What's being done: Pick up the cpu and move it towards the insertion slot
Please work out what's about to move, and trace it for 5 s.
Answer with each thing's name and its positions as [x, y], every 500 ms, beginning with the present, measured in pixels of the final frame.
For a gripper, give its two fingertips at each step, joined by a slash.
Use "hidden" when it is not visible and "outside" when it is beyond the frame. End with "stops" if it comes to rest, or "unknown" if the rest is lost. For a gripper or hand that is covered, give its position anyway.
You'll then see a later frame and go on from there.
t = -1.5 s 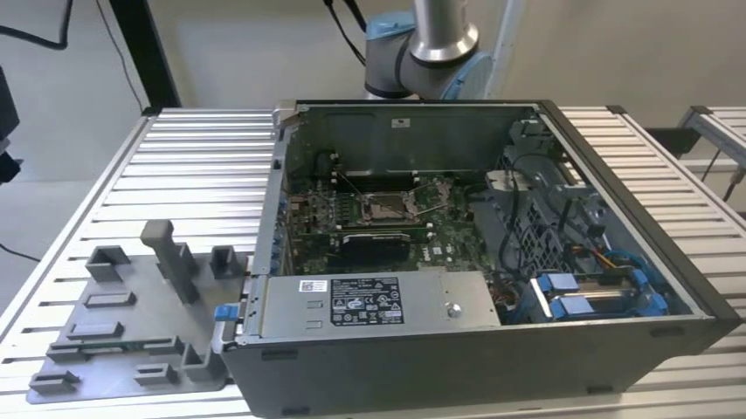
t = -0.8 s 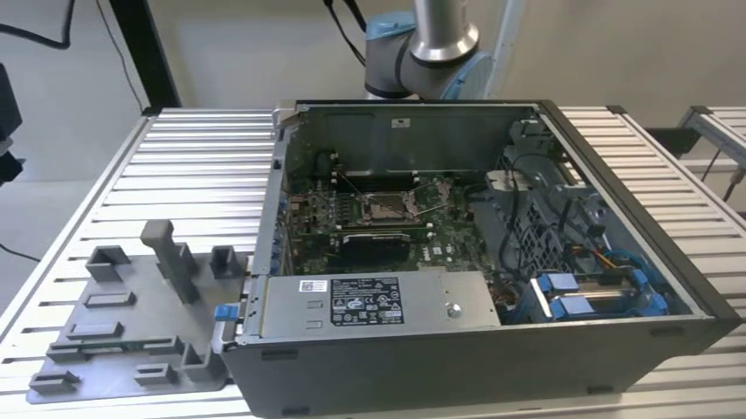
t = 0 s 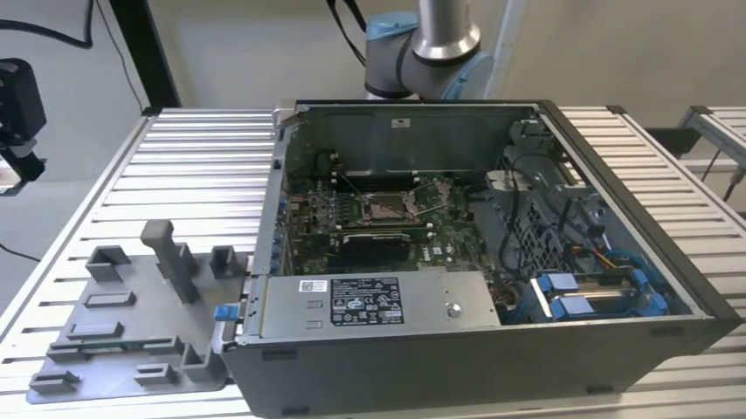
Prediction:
square metal-topped CPU: [1, 178] [27, 178] [52, 177] [75, 176] [99, 175] [126, 175] [151, 174] [176, 173] [201, 172] [225, 171] [247, 171]
gripper: [19, 174]/[19, 174] [41, 174]/[41, 174] [65, 173]/[65, 173] [90, 173]/[90, 173] [116, 172]/[116, 172] [142, 171]/[142, 171] [166, 171]/[166, 171] [191, 170]/[191, 170] [215, 170]/[215, 170] [238, 169]/[238, 169] [260, 169]/[260, 169]

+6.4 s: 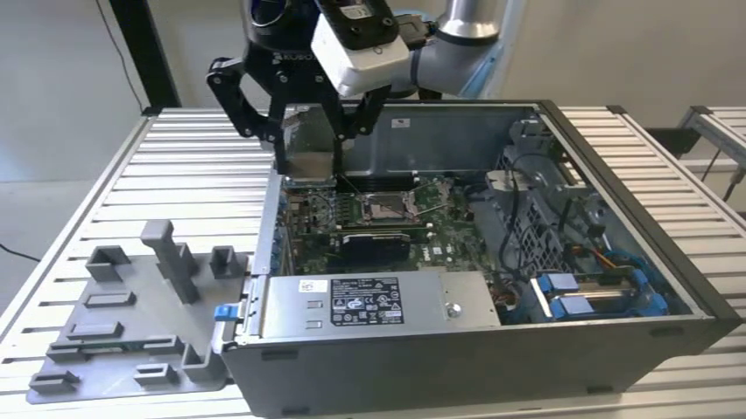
square metal-topped CPU: [310, 169] [334, 168] [358, 167] [383, 167] [406, 166] [425, 165] [430, 165] [428, 162] [425, 157] [420, 151] [414, 146]
gripper: [319, 167]/[319, 167] [342, 167]/[342, 167] [366, 166]/[366, 166] [389, 166]/[389, 166] [411, 165]/[411, 165] [430, 165]/[430, 165] [434, 165]/[434, 165] [433, 162]/[433, 162] [430, 156]/[430, 156] [424, 151]/[424, 151] [418, 146]/[418, 146]

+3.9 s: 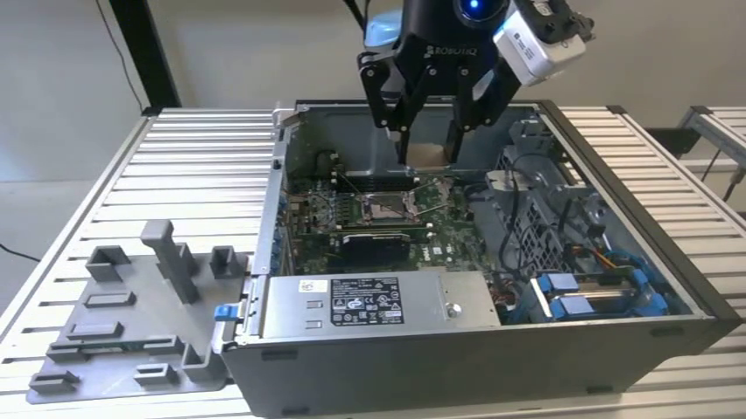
square metal-topped CPU: [427, 158] [421, 152] [415, 147] [410, 142] [407, 137] [405, 131] [403, 126] [401, 121] [400, 116] stops
gripper: [431, 157]/[431, 157] [426, 152]/[426, 152] [419, 147]/[419, 147] [415, 142]/[415, 142] [412, 136]/[412, 136] [410, 131]/[410, 131] [408, 126]/[408, 126] [406, 121]/[406, 121] [404, 117]/[404, 117] [403, 113]/[403, 113] [404, 110]/[404, 110]

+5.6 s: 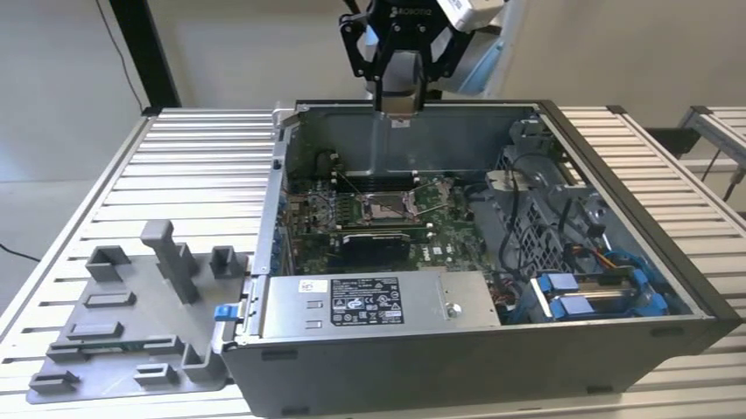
square metal-topped CPU: [399, 107] [399, 105] [399, 102] [400, 100] [400, 97] stops
gripper: [403, 108]/[403, 108] [402, 105]/[402, 105] [402, 101]/[402, 101] [404, 99]/[404, 99] [406, 97]/[406, 97] stops

